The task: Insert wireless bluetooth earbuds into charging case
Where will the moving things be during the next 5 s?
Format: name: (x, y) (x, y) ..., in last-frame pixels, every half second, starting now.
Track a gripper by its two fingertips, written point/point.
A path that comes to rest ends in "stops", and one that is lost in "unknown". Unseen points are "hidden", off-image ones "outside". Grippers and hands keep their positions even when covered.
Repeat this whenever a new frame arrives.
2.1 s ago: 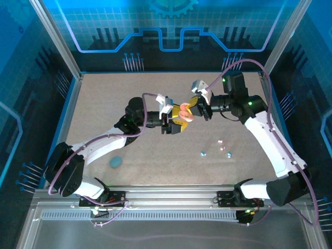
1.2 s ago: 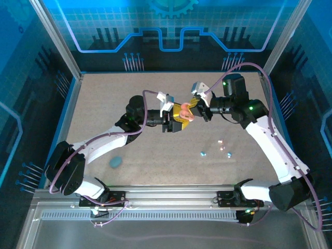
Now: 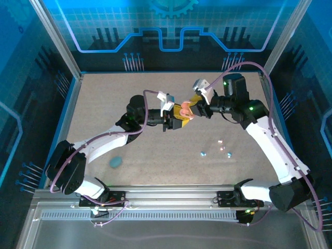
pink charging case: (187, 110) (183, 109) (181, 107) stops
pink earbud: (220, 142) (220, 142) (220, 142) (220, 142) (220, 142) (219, 141) (214, 139) (212, 138) stops
robot's left gripper: (188, 111)/(189, 118) (182, 110)/(185, 116) (180, 108)/(183, 114) stops
robot's right gripper: (188, 104)/(191, 99) (209, 89)/(215, 88) (223, 116)/(228, 121) (222, 137)/(226, 141) (221, 137)/(225, 140) (219, 137)/(223, 140) (213, 135)/(217, 138) (211, 134)/(216, 136) (210, 135)/(215, 137) (209, 134)/(213, 136) (208, 134)/(213, 136)

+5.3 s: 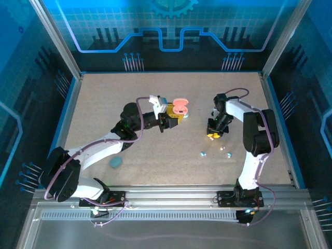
pink charging case: (180, 106) (180, 107) (178, 106) (173, 104) (172, 104) (176, 108) stops
pink earbud: (212, 139) (212, 139) (206, 133) (195, 119) (186, 110) (182, 110) stops
robot's left gripper: (180, 108)/(183, 114) (180, 108)/(183, 114) (176, 106)/(179, 112) (169, 103)/(172, 108) (172, 106)/(176, 112) (176, 109)/(179, 115) stops
robot's right gripper: (209, 135)/(213, 136) (209, 136)/(213, 137) (201, 127)/(204, 128) (189, 109)/(190, 110) (186, 104)/(186, 105) (181, 105)/(181, 107) (180, 105)/(182, 106) (179, 106)/(181, 107) (179, 107)/(182, 108) (179, 106)/(183, 108) (181, 105)/(185, 106)

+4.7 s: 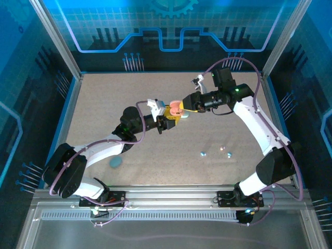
robot's right gripper: (180, 106)/(184, 107) (182, 105)/(185, 106) (182, 106)/(183, 107) (186, 101)/(189, 102) (225, 111)/(232, 116) (228, 130)/(233, 136) (225, 138)/(231, 144) (221, 137)/(226, 142) (219, 138)/(224, 142) (216, 142)/(222, 146) (215, 149)/(220, 153)

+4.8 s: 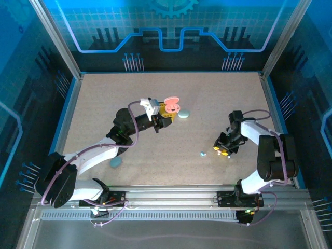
pink earbud: (219, 153) (218, 152) (218, 152) (217, 152) (214, 153) (210, 152) (209, 152) (209, 152) (206, 152) (202, 154) (200, 156)
robot's right gripper: (216, 148)/(221, 152) (213, 148)/(219, 152) (215, 143)/(221, 147) (214, 147)/(219, 150) (212, 148)/(217, 151) (207, 149)/(212, 152) (202, 143)/(207, 146) (206, 147)/(212, 150) (205, 148)/(210, 151) (198, 150)/(203, 152) (198, 152)/(201, 154)

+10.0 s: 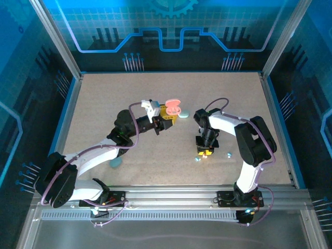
pink charging case: (173, 107) (173, 107) (173, 107) (176, 110) (179, 113) stops
pink earbud: (177, 110) (177, 110) (177, 110) (180, 113) (183, 116) stops
pink earbud: (204, 156) (205, 156) (205, 155) (193, 132) (182, 113) (180, 113) (179, 114) stops
robot's left gripper: (173, 108)/(176, 114) (173, 108)/(176, 114) (173, 108)/(176, 114) (174, 110)/(178, 116) (179, 113)/(182, 119) stops
robot's right gripper: (201, 154)/(205, 154) (202, 154)/(206, 154) (202, 153)/(205, 153) (188, 114)/(191, 114) (180, 107)/(182, 108) (177, 108)/(180, 110) (176, 109)/(179, 110) stops

